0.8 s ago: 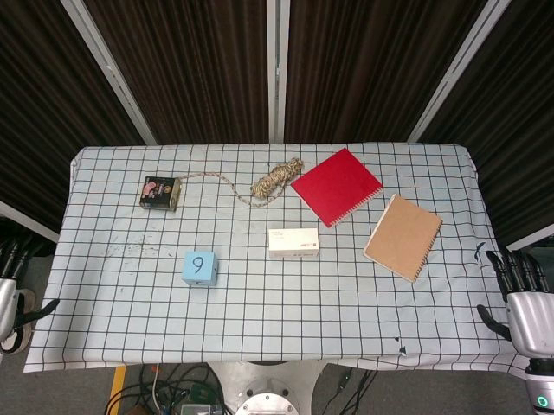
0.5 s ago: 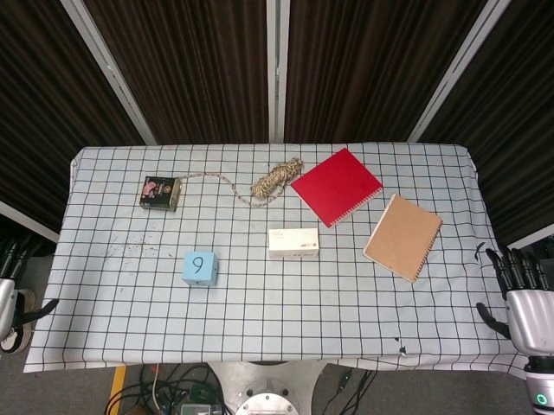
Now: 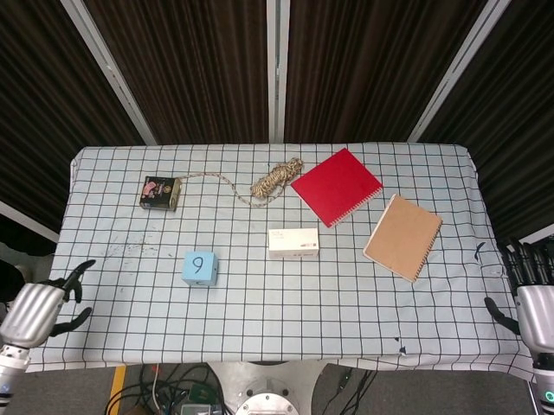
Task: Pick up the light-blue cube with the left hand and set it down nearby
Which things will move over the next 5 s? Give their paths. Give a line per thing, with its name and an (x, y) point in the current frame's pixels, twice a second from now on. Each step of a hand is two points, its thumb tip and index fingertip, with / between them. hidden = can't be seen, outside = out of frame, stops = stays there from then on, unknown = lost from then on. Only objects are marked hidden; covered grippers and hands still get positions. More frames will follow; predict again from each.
light-blue numbered cube: (200, 269) (200, 269) (200, 269) (200, 269) (200, 266) (201, 260) (203, 256) (204, 253) (199, 250) (191, 246) (182, 244)
left robot hand: (90, 310)/(94, 261) (128, 318)/(148, 292) (159, 319)/(181, 296) (174, 310)/(196, 288) (185, 301)/(206, 279) (190, 291)/(211, 270) (199, 280)/(218, 261) (207, 268)/(224, 252) (202, 254)/(217, 239) (191, 240)/(204, 226) (175, 232)/(186, 219)
right robot hand: (486, 299)/(501, 246) (493, 296)/(509, 242) (493, 295)/(510, 242) (496, 294)/(513, 241) (498, 294)/(516, 240) (499, 294)/(516, 240) (499, 293)/(516, 240) (499, 293)/(516, 240) (498, 292)/(515, 239) (497, 290)/(515, 238) (495, 289)/(512, 236)

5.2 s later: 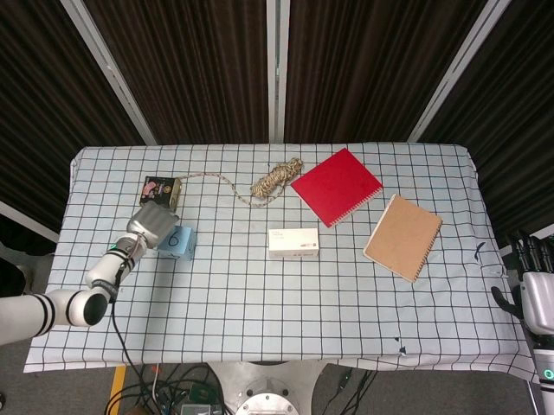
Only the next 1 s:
left robot hand: (168, 230)/(178, 218) (158, 227)/(168, 214) (111, 229)/(116, 186)

